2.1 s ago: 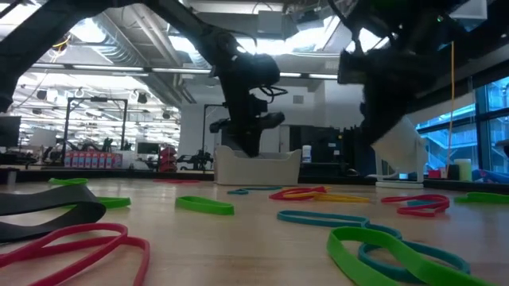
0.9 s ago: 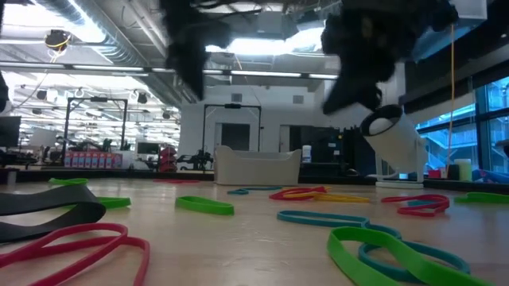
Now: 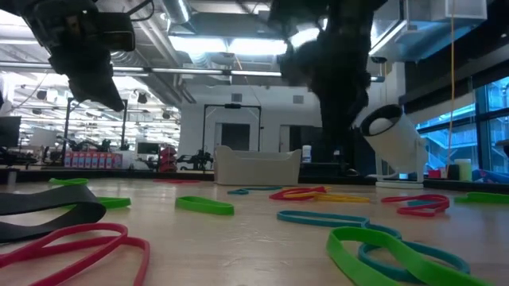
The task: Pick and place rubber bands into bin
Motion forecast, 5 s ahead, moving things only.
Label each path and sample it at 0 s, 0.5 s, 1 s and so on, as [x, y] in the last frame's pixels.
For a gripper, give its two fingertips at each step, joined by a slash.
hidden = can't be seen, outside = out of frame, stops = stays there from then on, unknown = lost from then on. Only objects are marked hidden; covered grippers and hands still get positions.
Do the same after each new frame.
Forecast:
yellow rubber band: [339, 198] [339, 193] [340, 167] [305, 112] [270, 57] [259, 103] [256, 145] hidden hidden hidden hidden
robot's left gripper: [121, 110]/[121, 110] [110, 106]/[110, 106] [109, 106]/[109, 106] [118, 97]/[118, 97] [134, 94]/[134, 93] [155, 101]/[155, 101] [164, 105]/[164, 105] [165, 106]/[165, 106] [158, 114]/[158, 114] [104, 150]/[112, 148] [76, 179]/[86, 181]
robot's right gripper: [330, 147]/[333, 149] [343, 206]/[346, 201] [358, 147]/[358, 147] [318, 30]/[318, 30] [270, 20]/[270, 20] [253, 73]/[253, 73] [250, 156]/[250, 156] [247, 166]/[251, 166] [255, 125]/[262, 128] [277, 100]/[282, 102] [351, 98]/[355, 101]

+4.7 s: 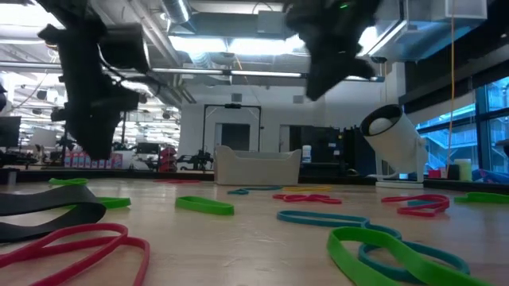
green rubber band: [68, 182] [67, 182] [119, 162] [206, 130] hidden hidden hidden hidden hidden hidden hidden
robot's left gripper: [96, 162]/[105, 162] [67, 189]/[77, 191] [140, 146]/[140, 146] [224, 96]/[224, 96] [258, 147]/[259, 147] [251, 162]/[259, 160] [243, 108]/[250, 106] [196, 109]/[196, 109] [146, 112]/[146, 112] [105, 105]/[105, 105] [98, 101]/[98, 101]
robot's right gripper: [308, 97]/[312, 100] [374, 96]/[377, 100] [454, 118]/[453, 121] [448, 125]/[447, 129] [434, 121]/[436, 126] [418, 120]/[421, 124] [417, 120]/[419, 124] [412, 118]/[415, 123] [358, 72]/[358, 73] [302, 122]/[305, 124] [311, 190]/[324, 189]

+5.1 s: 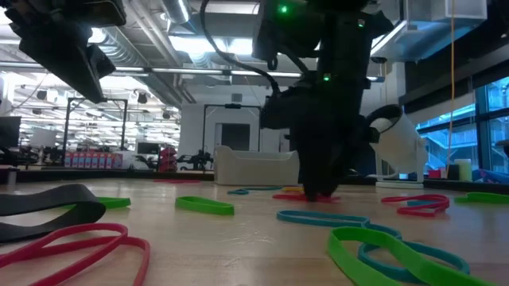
red rubber band: [306, 198] [316, 188] [266, 84] [256, 118] hidden hidden hidden hidden hidden hidden hidden
green rubber band: [98, 203] [98, 203] [98, 203] [98, 203] [98, 203] [98, 203] [98, 203] [98, 203] [98, 203] [120, 189] [209, 136]
robot's left gripper: [100, 101]/[100, 101] [110, 104]/[110, 104] [127, 111]/[127, 111] [147, 117]/[147, 117] [146, 116]/[146, 116] [130, 114]/[130, 114] [135, 103]/[135, 103] [145, 88]/[143, 82] [107, 189]/[106, 190] [98, 203]/[98, 203] [227, 123]/[228, 123]
robot's right gripper: [311, 200]/[326, 198] [319, 180]/[320, 180] [272, 73]/[272, 73] [250, 124]/[250, 124] [252, 164]/[256, 164] [259, 124]/[270, 127] [302, 89]/[308, 94] [388, 125]/[389, 127] [462, 137]/[461, 138] [499, 146]/[498, 146] [504, 164]/[502, 164]

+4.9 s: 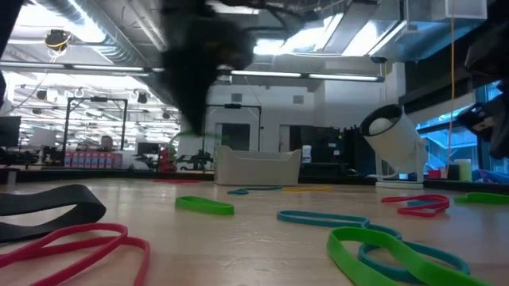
green rubber band: [193, 143] [272, 109] hidden hidden hidden hidden hidden hidden hidden hidden hidden
red rubber band: [418, 204] [418, 204] [418, 204] [418, 204] [418, 204] [418, 204] [418, 204] [391, 184] [296, 124] [253, 132] hidden
blue rubber band: [423, 204] [423, 204] [423, 204] [423, 204] [423, 204] [423, 204] [423, 204] [415, 195] [409, 198] stops
robot's left gripper: [200, 136]/[200, 136] [272, 109]/[272, 109] [254, 157]/[255, 157] [251, 134]/[257, 134] [256, 63]/[259, 60] [200, 53]/[200, 53] [163, 47]/[163, 47] [139, 55]/[139, 55] [138, 82]/[138, 82] [136, 84]/[136, 84] [135, 86]/[135, 86]
robot's right gripper: [501, 156]/[501, 156] [443, 148]/[443, 148] [412, 147]/[412, 148] [405, 148]/[405, 148] [410, 142]/[410, 142] [425, 144]/[416, 148] [387, 186]/[384, 185] [375, 186]/[375, 186] [267, 59]/[268, 59] [252, 106]/[252, 106] [247, 150]/[251, 150]

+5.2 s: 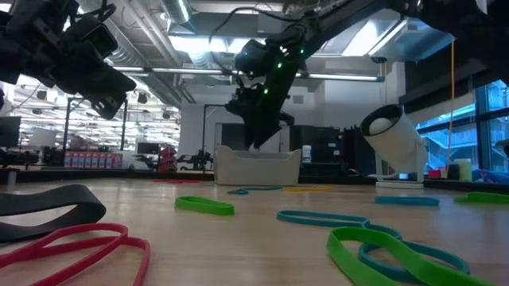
robot's left gripper: [135, 86]/[135, 86] [138, 79]/[138, 79] [146, 57]/[146, 57] [36, 86]/[36, 86] outside outside [50, 118]/[50, 118] outside outside [173, 28]/[174, 28] [270, 59]/[270, 59]
robot's right gripper: [246, 146]/[255, 146] [272, 93]/[276, 94] [339, 104]/[339, 104] [391, 119]/[391, 119] [410, 114]/[409, 115] [440, 109]/[439, 110] [445, 114]/[443, 115] [443, 112]/[442, 113] [442, 110]/[441, 111] [413, 104]/[412, 105] [371, 113]/[371, 113]

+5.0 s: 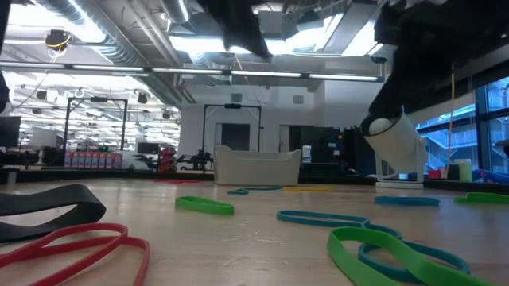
green rubber band: [484, 198] [484, 198] [484, 198] [484, 198] [484, 198] [484, 198] [425, 155] [309, 112] [265, 146] hidden hidden
robot's left gripper: [270, 59]/[270, 59] [260, 152]/[260, 152] [255, 161]/[257, 161] [246, 108]/[249, 105] [202, 71]/[202, 71] [163, 83]/[163, 83] [151, 82]/[151, 82] [140, 79]/[140, 79] [141, 78]/[141, 78] [139, 77]/[139, 76] [145, 75]/[145, 75]
robot's right gripper: [371, 113]/[371, 113] [358, 118]/[359, 119] [357, 119]/[358, 119] [356, 119]/[356, 119] [415, 145]/[413, 146] [493, 206]/[476, 201] [441, 176]/[441, 176] [302, 102]/[302, 102] [259, 145]/[261, 145] [257, 153]/[269, 153] [252, 109]/[262, 110]

